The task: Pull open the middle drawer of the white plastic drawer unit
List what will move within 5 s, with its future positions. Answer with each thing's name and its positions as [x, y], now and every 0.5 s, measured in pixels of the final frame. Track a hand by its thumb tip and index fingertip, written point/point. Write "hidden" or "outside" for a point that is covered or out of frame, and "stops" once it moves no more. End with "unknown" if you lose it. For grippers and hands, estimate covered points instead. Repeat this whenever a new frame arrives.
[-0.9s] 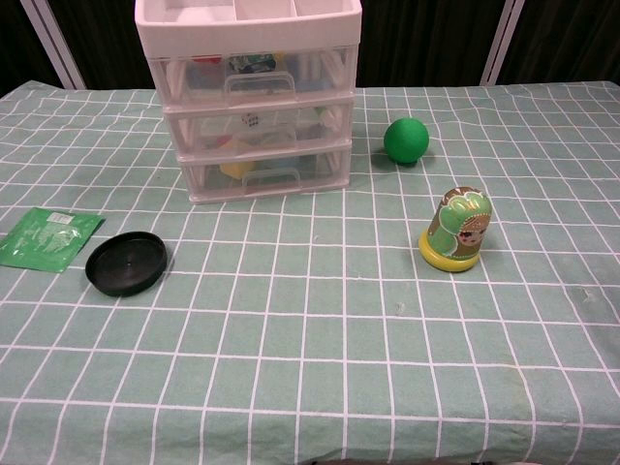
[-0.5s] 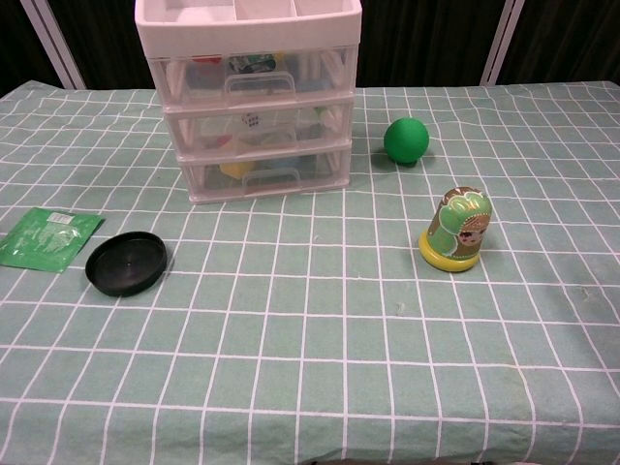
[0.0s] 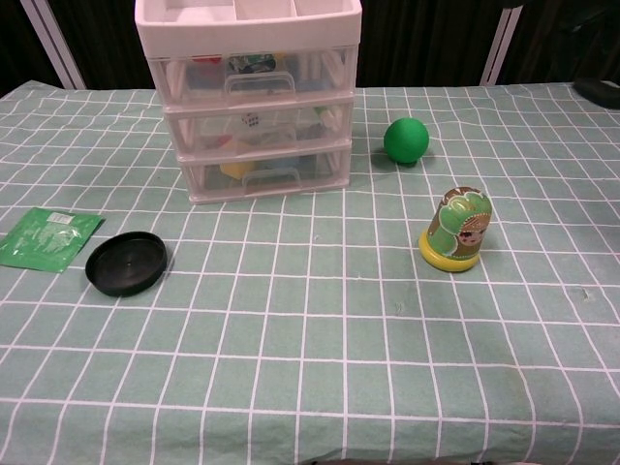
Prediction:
white plastic drawer unit: [255, 95] [255, 95] [255, 95] [255, 95] [257, 93] [272, 96] stops
clear plastic drawer: [260, 120] [260, 120] [260, 120] [260, 120] [261, 118] [275, 121] [281, 134] [281, 134] [281, 134] [283, 136] [296, 155]
white die: [250, 119] [250, 119] [250, 119] [250, 119] [252, 117] [264, 122] [272, 133] [272, 133] [272, 133] [274, 136] [284, 153]
right robot hand: [575, 85]/[504, 3] [381, 133]/[326, 117] [317, 157]/[277, 145] [300, 151]/[259, 139] [303, 153]/[270, 143] [316, 149]/[285, 141] [322, 163]/[292, 154] [335, 158]/[282, 141] [354, 137]/[308, 112] [367, 139]/[339, 130] [387, 161]/[362, 158]

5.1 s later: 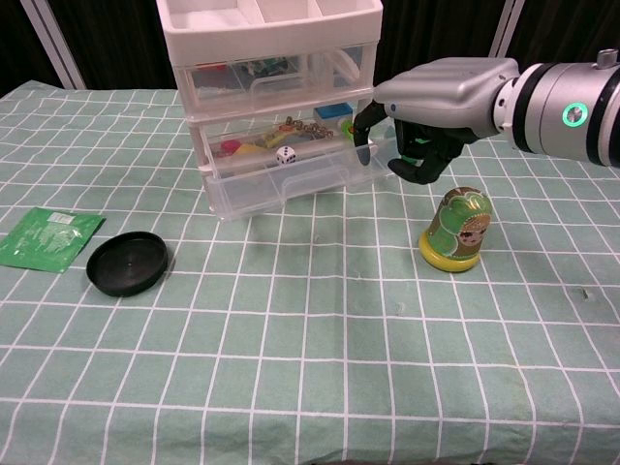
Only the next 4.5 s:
clear plastic drawer: [297, 158] [310, 172] stops
white die: [286, 156] [296, 175] [296, 175] [296, 175] [296, 175] [297, 173] [321, 147] [422, 98] [442, 182] [426, 188]
right robot hand: [390, 165]/[365, 162] [407, 176]/[370, 164] [390, 141]/[324, 90] [327, 157]/[285, 130] [311, 181]/[276, 160] [312, 184]/[284, 170] [331, 154]/[312, 140] [430, 106]/[412, 87] [463, 181]/[449, 168] [506, 154]/[501, 142]

